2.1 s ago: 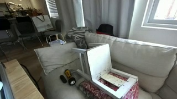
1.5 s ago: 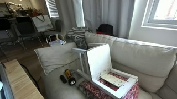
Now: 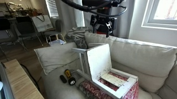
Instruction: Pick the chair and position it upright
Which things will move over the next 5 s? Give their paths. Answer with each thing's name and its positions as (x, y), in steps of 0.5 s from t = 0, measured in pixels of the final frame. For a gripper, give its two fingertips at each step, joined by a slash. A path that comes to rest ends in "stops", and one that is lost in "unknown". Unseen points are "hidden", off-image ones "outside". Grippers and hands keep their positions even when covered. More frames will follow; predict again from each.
gripper: (107, 37)/(95, 34) (116, 43)/(103, 39) (126, 58)/(113, 53) (129, 63)/(115, 58) (125, 71)/(113, 63) (125, 81)/(113, 72) (127, 89)/(115, 79) (128, 92)/(117, 81) (126, 94)/(115, 82) (119, 90)/(110, 78) (122, 92)/(113, 79)

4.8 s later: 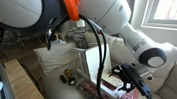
small white wooden chair: (100, 69) (100, 69) (100, 69) (100, 69) (100, 69) (99, 69) (97, 68) (95, 65) (92, 62) (91, 60) (89, 57)
gripper: (118, 90)/(110, 78) (127, 94)/(117, 81) (128, 98)/(119, 85) (125, 98)/(118, 88) (124, 97)/(118, 89) (122, 95)/(117, 88) (120, 91)/(114, 84) (115, 83)/(110, 77) (109, 80)/(104, 74) (106, 76)/(100, 67) (102, 69)/(100, 65)

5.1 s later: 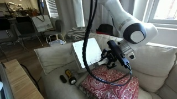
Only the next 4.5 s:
small white wooden chair: (88, 57) (87, 55) (86, 53) (85, 53) (85, 53) (84, 53) (83, 52) stops
gripper: (101, 66)/(99, 63) (101, 60)/(99, 57) (100, 55)/(98, 52) (99, 50)/(97, 48) (98, 50)/(96, 47) (93, 48)/(89, 42) (85, 46)/(79, 36) (85, 43)/(79, 35) (95, 40)/(88, 32) (112, 29)/(102, 21)

